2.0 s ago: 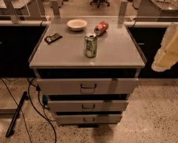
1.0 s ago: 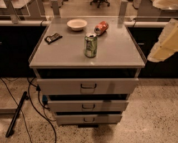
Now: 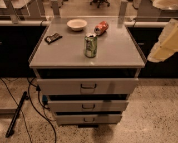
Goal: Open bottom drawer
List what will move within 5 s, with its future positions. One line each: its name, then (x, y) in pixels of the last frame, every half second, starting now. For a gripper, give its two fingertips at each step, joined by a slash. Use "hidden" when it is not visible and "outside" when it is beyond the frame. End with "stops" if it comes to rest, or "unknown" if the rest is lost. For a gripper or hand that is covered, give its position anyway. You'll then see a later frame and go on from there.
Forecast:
robot gripper: (153, 3)/(149, 59) (145, 24)/(142, 55) (136, 45)/(135, 52) (132, 61)/(131, 69) (127, 81)/(127, 87) (125, 91)/(125, 96) (126, 95)/(126, 100) (129, 96)/(129, 100) (130, 100)/(130, 104) (131, 105)/(131, 108) (130, 109)/(130, 113)

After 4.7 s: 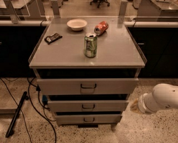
robot gripper: (131, 106)/(131, 110) (129, 111)/(129, 114) (126, 115)/(127, 119) (123, 122)/(123, 126) (120, 125)/(121, 128) (118, 125)/(119, 129) (117, 125)/(118, 129) (116, 124)/(118, 130) (115, 120)/(117, 132) (114, 113)/(117, 136) (114, 111)/(116, 138)

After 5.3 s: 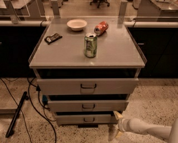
robot gripper: (114, 111)/(116, 138) (115, 112)/(117, 139) (115, 113)/(118, 140) (115, 113)/(118, 140) (115, 113)/(117, 139) (114, 112)/(116, 139) (114, 112)/(116, 138) (113, 112)/(114, 136) (112, 112)/(113, 135) (110, 112)/(112, 135) (108, 113)/(110, 135)

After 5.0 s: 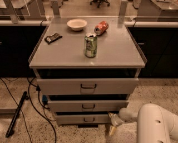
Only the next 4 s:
gray bottom drawer: (89, 118) (89, 118) (89, 118) (89, 119) (89, 120) (89, 121) (89, 123) (89, 125) (89, 127)
robot gripper: (108, 113)/(110, 135) (109, 113)/(111, 135) (109, 113)/(111, 135) (109, 114)/(111, 136) (109, 114)/(112, 137) (110, 116)/(113, 139) (111, 119)/(114, 141) (113, 122)/(116, 142) (114, 126)/(118, 142)

